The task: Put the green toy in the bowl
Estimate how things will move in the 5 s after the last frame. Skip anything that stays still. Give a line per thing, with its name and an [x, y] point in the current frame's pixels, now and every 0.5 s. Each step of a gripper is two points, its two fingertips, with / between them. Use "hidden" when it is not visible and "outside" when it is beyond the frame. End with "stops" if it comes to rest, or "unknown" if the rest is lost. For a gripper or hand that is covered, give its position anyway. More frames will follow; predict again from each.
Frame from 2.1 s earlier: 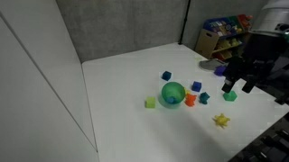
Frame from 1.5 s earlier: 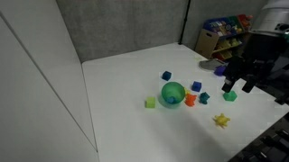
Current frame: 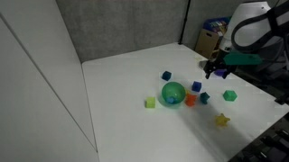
dark teal toy figure: [204, 98] [204, 98] [204, 98] [204, 98] [204, 98] [204, 97] [202, 94] [199, 91] [196, 87] [191, 84] [185, 81]
gripper: [223, 78]/[208, 79] [220, 81]/[205, 81] [217, 87]/[203, 87] [214, 90]/[200, 91] [210, 93]/[197, 93] [209, 95]/[196, 94] [209, 96]/[199, 95] [205, 93]/[199, 93] [200, 84]/[196, 84] [195, 76]/[191, 75] [188, 77]/[184, 76]

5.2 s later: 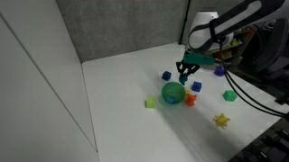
dark teal toy figure: [183, 79] [179, 84] [176, 88] [173, 88] stops
small light blue toy: [171, 100] [171, 100] [171, 100] [171, 96] stops
gripper: [186, 78]/[182, 78] [181, 83]/[177, 82] [178, 87]/[174, 87] [180, 87]/[172, 87] [182, 85]/[169, 85] [182, 79]/[169, 79] [192, 77]/[178, 78] [210, 79]/[194, 81] [231, 78]/[215, 81] [254, 64]/[235, 67] [287, 47]/[263, 50]

